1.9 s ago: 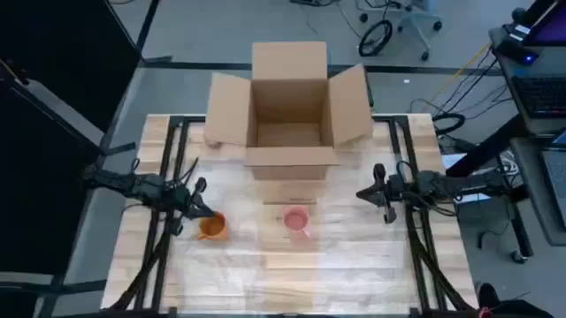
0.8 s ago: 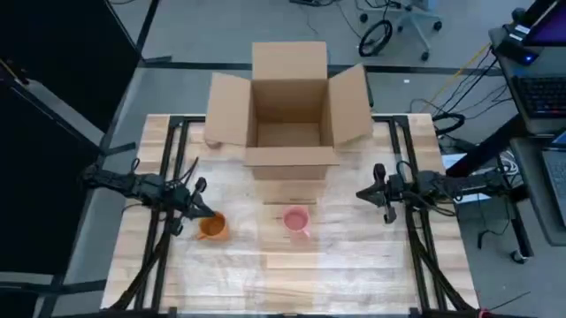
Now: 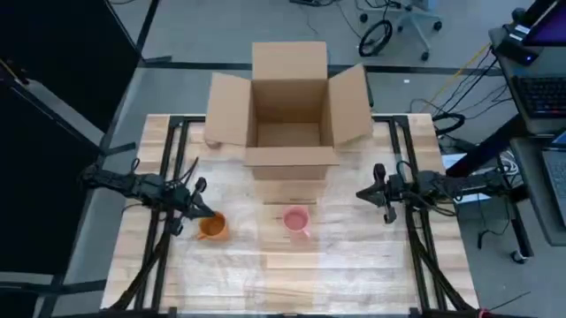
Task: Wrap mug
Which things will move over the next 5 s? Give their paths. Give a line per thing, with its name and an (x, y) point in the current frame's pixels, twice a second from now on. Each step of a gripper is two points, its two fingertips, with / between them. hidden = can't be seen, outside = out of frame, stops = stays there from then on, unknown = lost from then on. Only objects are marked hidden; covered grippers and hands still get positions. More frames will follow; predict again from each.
pink mug: (296, 220) (296, 220) (296, 220) (296, 220) (296, 220) (296, 220) (296, 220) (303, 218) (326, 218) (350, 220) (362, 222)
left gripper: (214, 216)/(215, 214) (216, 203)/(216, 202) (217, 191)/(218, 189) (218, 183)/(218, 181) (218, 180)/(218, 179) (218, 178)/(218, 176) (218, 177)/(218, 175) (218, 177)/(218, 175) (218, 176)/(218, 174) (221, 178)/(221, 176) (224, 180)/(224, 178)
right gripper: (356, 193)/(356, 196) (354, 188)/(354, 190) (352, 182)/(352, 185) (344, 182)/(344, 186) (327, 190)/(328, 198) (310, 198)/(311, 209) (300, 204)/(301, 215) (307, 205)/(307, 212) (328, 207)/(328, 211) (352, 208)/(353, 213) (363, 209)/(366, 214)

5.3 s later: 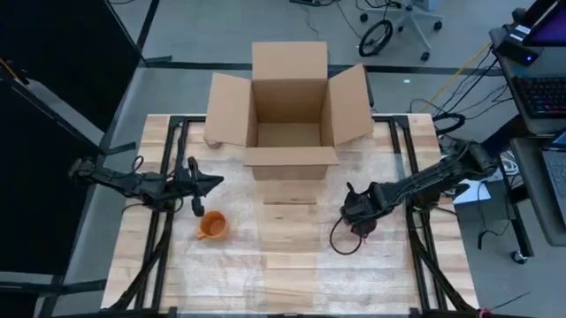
bubble wrap sheet: (364, 233) (364, 233) (364, 233) (364, 233) (364, 233) (364, 234) (364, 234) (364, 223) (364, 202) (365, 200) (366, 198)
left gripper: (224, 179)/(224, 178) (224, 179)/(224, 178) (224, 179)/(224, 178) (224, 182)/(224, 180) (224, 184)/(224, 182) (225, 185)/(225, 183) (225, 185)/(225, 183) (225, 186)/(225, 184) (225, 188)/(225, 186) (233, 193)/(233, 192) (237, 195)/(237, 193)
right gripper: (363, 208)/(366, 215) (365, 205)/(370, 218) (365, 247)/(372, 259) (360, 301)/(371, 309) (358, 310)/(367, 316) (358, 311)/(362, 315) (360, 306)/(362, 308) (362, 268)/(364, 270) (358, 215)/(360, 216) (356, 202)/(357, 205) (355, 190)/(357, 196)

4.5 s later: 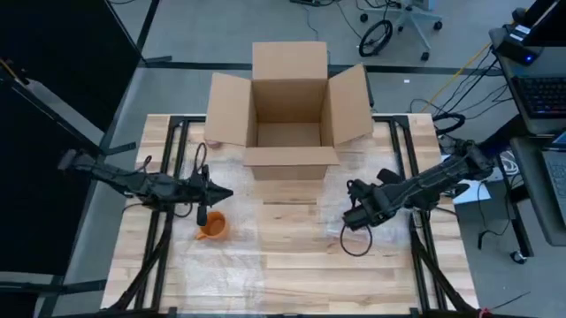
right gripper: (356, 202)/(357, 205) (355, 190)/(357, 196) (354, 177)/(356, 187) (356, 186)/(360, 198) (358, 206)/(364, 220) (353, 210)/(360, 223) (354, 211)/(360, 222) (355, 213)/(360, 221) (355, 214)/(359, 221) (355, 216)/(357, 220) (356, 219)/(358, 224)

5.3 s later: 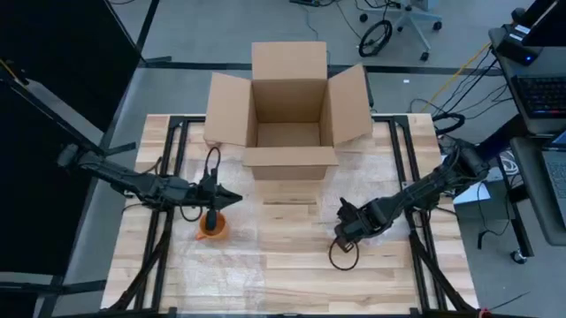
left gripper: (243, 199)/(243, 197) (243, 199)/(243, 197) (243, 199)/(243, 197) (243, 199)/(243, 197) (243, 199)/(243, 197) (245, 200)/(245, 198) (264, 219)/(264, 217) (288, 228)/(288, 226) (297, 228)/(297, 226) stops
right gripper: (356, 222)/(359, 226) (357, 221)/(360, 225) (358, 216)/(362, 222) (357, 211)/(362, 219) (357, 208)/(360, 215) (354, 208)/(357, 213) (355, 209)/(357, 213) (356, 208)/(358, 212) (359, 204)/(361, 208) (360, 203)/(362, 207) (354, 208)/(355, 212)

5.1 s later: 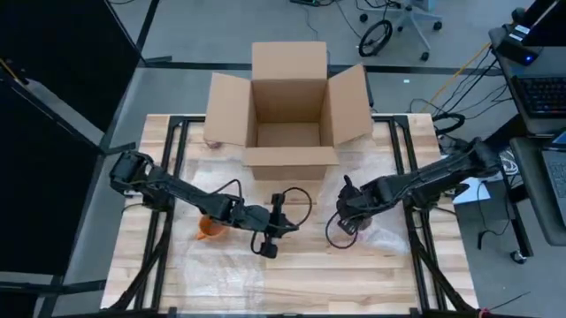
bubble wrap sheet: (363, 201) (359, 201) (357, 203) (352, 210) (350, 210) stops
left gripper: (299, 229)/(299, 227) (299, 230)/(299, 228) (297, 234)/(297, 232) (299, 233)/(299, 232) (303, 234)/(303, 232) (316, 236)/(317, 231) (329, 238)/(332, 229) (331, 239)/(334, 228) (332, 238)/(333, 230) (333, 237)/(333, 234) (333, 237)/(333, 235)
right gripper: (352, 209)/(354, 213) (346, 213)/(348, 217) (344, 217)/(346, 220) (338, 225)/(340, 229) (337, 225)/(339, 228) (337, 225)/(338, 229) (336, 226)/(338, 230) (336, 227)/(337, 230) (336, 228)/(337, 231) stops

